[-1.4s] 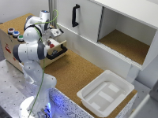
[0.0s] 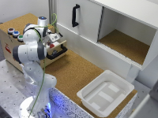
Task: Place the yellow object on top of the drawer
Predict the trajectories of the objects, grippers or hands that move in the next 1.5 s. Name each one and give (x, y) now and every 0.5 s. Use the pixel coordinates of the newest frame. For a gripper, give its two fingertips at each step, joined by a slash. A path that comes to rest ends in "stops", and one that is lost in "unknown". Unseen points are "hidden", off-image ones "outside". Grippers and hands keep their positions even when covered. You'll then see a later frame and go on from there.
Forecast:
small yellow object: hidden (44, 45) (41, 37) (37, 30)
gripper: (46, 45)/(41, 47) (45, 44)/(43, 46) (43, 34)/(40, 35) (37, 27)/(34, 29)

